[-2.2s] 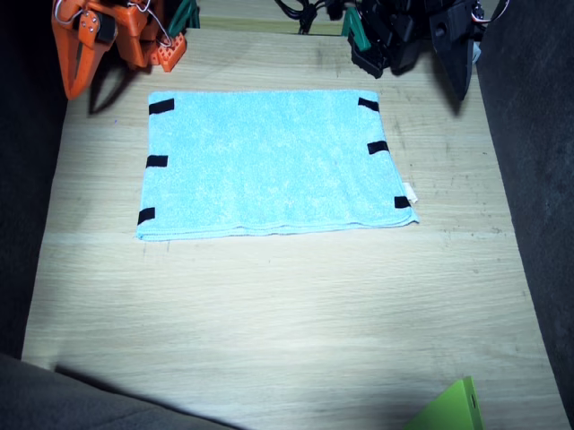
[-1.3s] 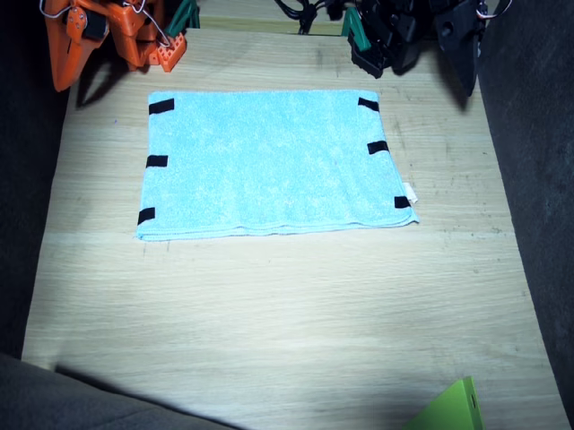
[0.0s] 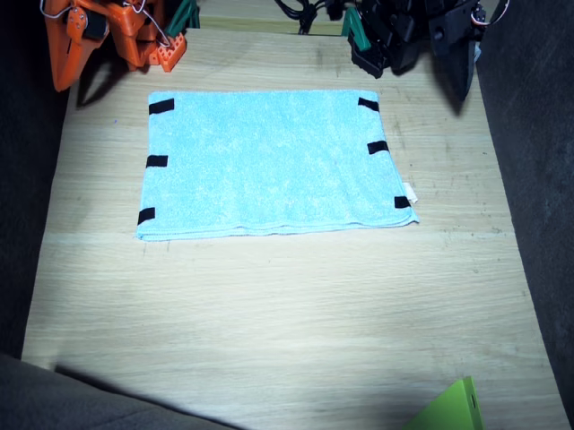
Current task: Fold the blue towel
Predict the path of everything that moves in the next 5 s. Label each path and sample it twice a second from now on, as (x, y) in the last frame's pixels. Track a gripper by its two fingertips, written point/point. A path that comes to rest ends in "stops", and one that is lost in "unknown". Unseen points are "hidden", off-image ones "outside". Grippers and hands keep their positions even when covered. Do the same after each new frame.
left gripper: (56, 90)/(60, 90) (59, 92)/(62, 92) (67, 103)/(74, 103) (87, 130)/(101, 133) (122, 165)/(140, 171) (109, 145)/(128, 151) (107, 136)/(126, 144) (126, 147)/(144, 152) (138, 156)/(157, 157) (145, 159)/(163, 159) (150, 147)/(169, 148)
right gripper: (462, 101)/(465, 99) (465, 100)/(468, 98) (463, 113)/(466, 110) (454, 135)/(456, 132) (442, 143)/(445, 140) (441, 143)/(444, 140) (438, 147)/(442, 143) stops

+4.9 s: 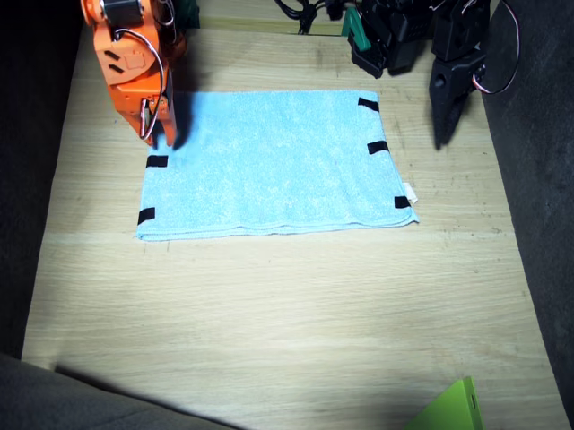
blue towel: (271, 163) (271, 163) (269, 162) (283, 159) (289, 158) (296, 157) (300, 156) (304, 155) stops
left gripper: (151, 145)/(170, 145) (145, 157)/(165, 158) (156, 156)/(162, 157) (178, 141)/(185, 139) (186, 118)/(193, 116) (207, 102)/(213, 99) (224, 111)/(230, 107) (241, 120)/(247, 115) (250, 125)/(256, 119) stops

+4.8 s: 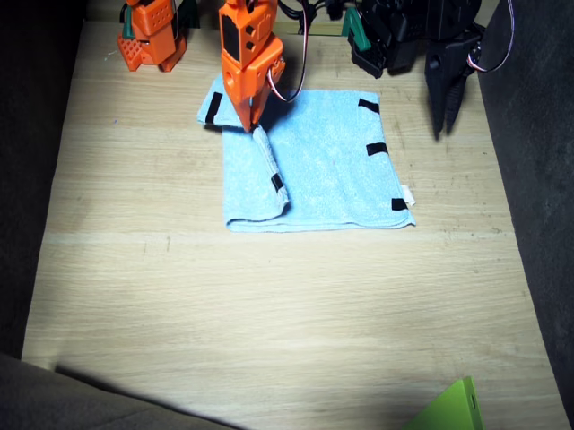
blue towel: (304, 159) (306, 155) (308, 151) stops
left gripper: (248, 131)/(255, 125) (250, 119)/(260, 109) (253, 106)/(265, 93) (256, 94)/(271, 78) (241, 109)/(257, 96) (233, 117)/(250, 104) (223, 90)/(241, 80) (224, 83)/(241, 73) (229, 83)/(244, 73) (235, 96)/(248, 84) (241, 109)/(251, 96)

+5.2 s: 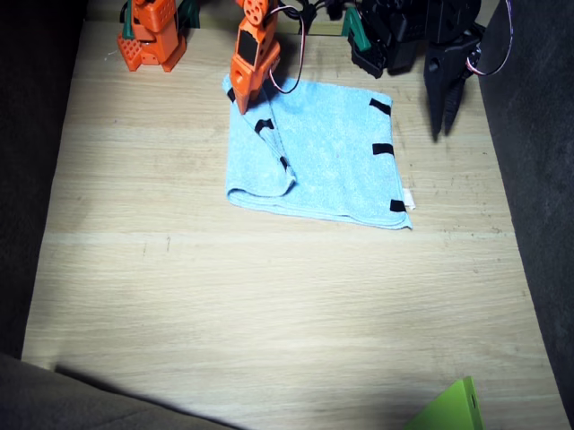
blue towel: (309, 149) (309, 148) (309, 144) (309, 140) (309, 138) (309, 137) (309, 137) (308, 140) (307, 145) (306, 150) (305, 152)
left gripper: (243, 114)/(253, 100) (256, 96)/(264, 86) (265, 85)/(270, 77) (269, 80)/(274, 72) (277, 69)/(281, 61) (282, 65)/(287, 52) (278, 71)/(285, 53) (269, 88)/(277, 71) (260, 110)/(269, 94) (251, 132)/(261, 116) (232, 140)/(242, 128)

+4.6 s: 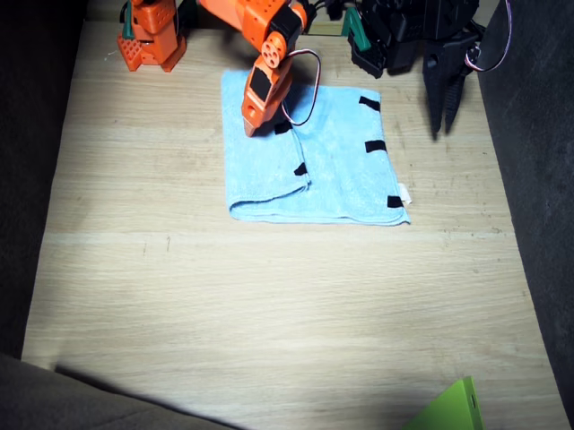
left gripper: (249, 136)/(259, 121) (228, 141)/(238, 130) (206, 146)/(217, 139) (185, 151)/(196, 149) (178, 161)/(188, 158) (164, 169)/(168, 167) (152, 167)/(156, 166) (142, 163)/(145, 162) stops
right gripper: (434, 138)/(447, 133) (423, 140)/(440, 135) (411, 142)/(434, 136) (400, 144)/(428, 138) (384, 145)/(412, 143) (377, 150)/(406, 146) (377, 157)/(398, 153) (378, 166)/(389, 161) (372, 159)/(383, 154) (375, 160)/(398, 155) (376, 168)/(406, 159)

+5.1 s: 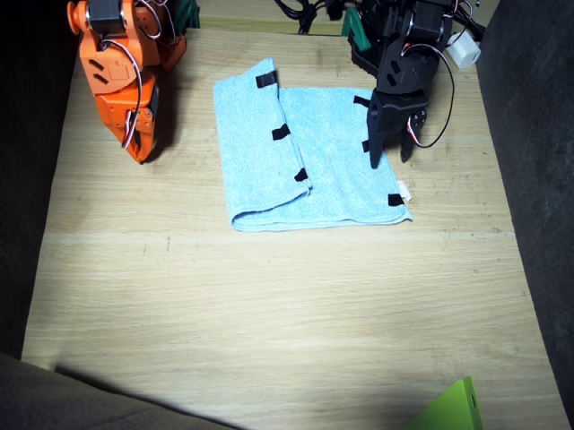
left gripper: (139, 163)/(143, 162) (124, 150)/(127, 149) (114, 140)/(118, 139) (112, 140)/(116, 139) (115, 151)/(118, 150) (120, 165)/(124, 164) (124, 173)/(127, 172) (115, 168)/(119, 167) (106, 164)/(110, 163) (107, 167)/(111, 166) (114, 172)/(118, 171)
right gripper: (374, 168)/(404, 161) (375, 181)/(398, 173) (375, 181)/(395, 173) (368, 162)/(388, 158) (371, 150)/(384, 149) (377, 148)/(389, 146) (370, 151)/(396, 147) (369, 157)/(392, 152) (370, 160)/(389, 156) (372, 164)/(387, 160) (368, 171)/(379, 167)

